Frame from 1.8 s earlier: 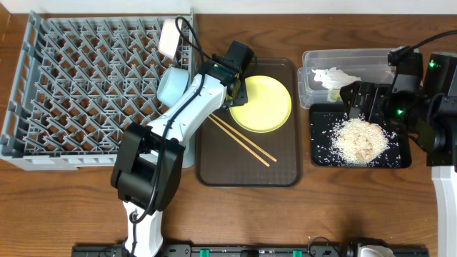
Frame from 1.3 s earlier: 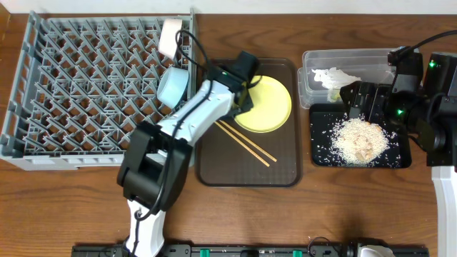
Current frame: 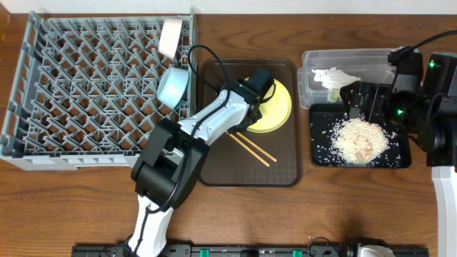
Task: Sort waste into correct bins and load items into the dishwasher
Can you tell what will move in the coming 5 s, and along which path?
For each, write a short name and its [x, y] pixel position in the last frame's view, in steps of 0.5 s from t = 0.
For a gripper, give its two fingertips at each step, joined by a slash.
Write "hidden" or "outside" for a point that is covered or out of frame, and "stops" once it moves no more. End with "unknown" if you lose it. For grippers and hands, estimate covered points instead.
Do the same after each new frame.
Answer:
yellow plate: [261, 104] [267, 106] [268, 104] [271, 109] [265, 109] [263, 109] [263, 109] [263, 109] [263, 109] [263, 109] [273, 110]
robot's left gripper: [238, 124]/[245, 120] [242, 120]/[243, 120] [241, 113]/[243, 113] [243, 109]/[244, 109] [239, 100]/[240, 100] [235, 88]/[237, 88] [231, 89]/[252, 94] [229, 90]/[249, 91] [232, 104]/[250, 104] [232, 105]/[250, 105] [247, 109]/[248, 109]

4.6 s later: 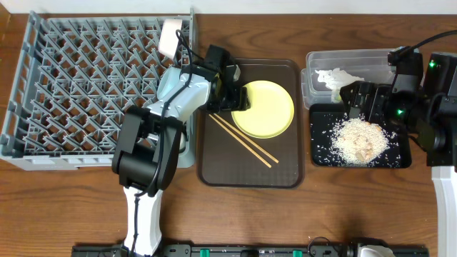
yellow plate: [263, 109] [275, 110] [273, 101] [265, 83] [228, 56] [167, 44] [142, 39] [134, 37] [128, 35] [125, 33] [129, 39]
robot's left gripper: [233, 107]/[250, 107] [247, 109]/[248, 109] [247, 105]/[247, 105] [234, 87]/[235, 87] [190, 51]/[191, 51] [122, 40]/[124, 40] [95, 26]/[96, 26] [98, 23]/[100, 23] [105, 27]/[106, 27] [102, 18]/[103, 18] [109, 25]/[110, 26]

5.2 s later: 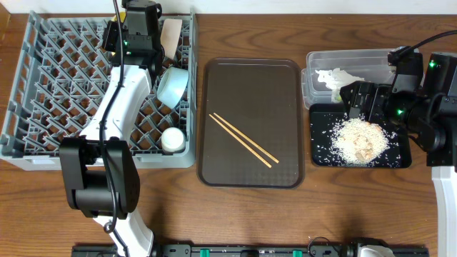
yellow plate: [131, 44] hidden hidden [135, 54] stops
wooden chopstick: [246, 138] [246, 138] [246, 138] [246, 138] [246, 138] [246, 138] [246, 138] [249, 136] [253, 133] [227, 104] [171, 74]
wooden chopstick: [240, 141] [240, 141] [240, 141] [240, 141] [240, 141] [240, 141] [240, 141] [231, 143] [217, 139] [210, 131] [211, 131]
robot's left gripper: [111, 28]/[112, 28] [106, 30]/[119, 33] [96, 20]/[119, 21] [192, 86]/[211, 84] [229, 124]/[246, 121] [239, 134]/[254, 129] [239, 136]/[253, 130] [244, 134]/[255, 129] [251, 131]/[253, 130] [249, 96]/[250, 96] [161, 58]/[162, 58]

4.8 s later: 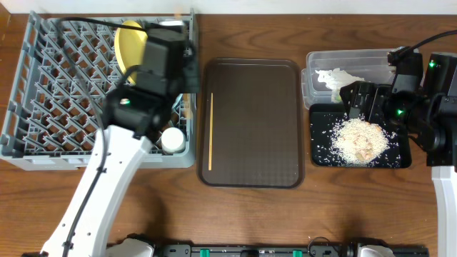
wooden chopstick: [184, 67] [153, 85] [141, 102] [145, 112] hidden [146, 116] stops
robot's left gripper: [181, 56]/[183, 56] [149, 70]/[150, 70] [142, 89]/[144, 89] [134, 94]/[149, 97] [160, 85]/[176, 89] [220, 108]/[235, 109] [217, 124]/[232, 125] [210, 121]/[223, 122] [206, 127]/[219, 128] [217, 134]/[223, 134] [216, 142]/[217, 142]

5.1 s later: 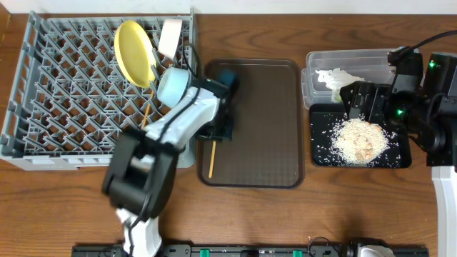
wooden chopstick: [215, 138] [174, 108] [141, 106] [145, 115] [141, 119] stops
robot's left gripper: [216, 138]/[217, 138] [163, 99]/[164, 99] [136, 99]/[137, 99] [135, 102]/[150, 103] [192, 99]/[198, 99] [211, 93]/[212, 93] stops

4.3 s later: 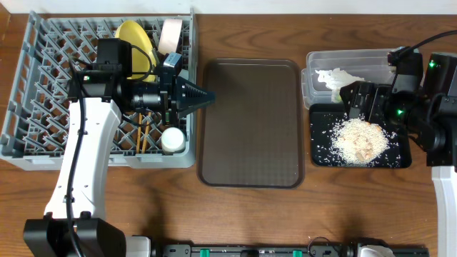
robot's left gripper: [212, 93]/[213, 92] [212, 93]/[212, 92] [212, 92]/[212, 91] [212, 91]/[212, 90] [212, 91]/[212, 90] [212, 92]/[213, 87] [207, 101]/[214, 80] [186, 101]/[213, 97] [183, 99]/[219, 117] [145, 91]/[188, 104] [114, 97]/[158, 105]

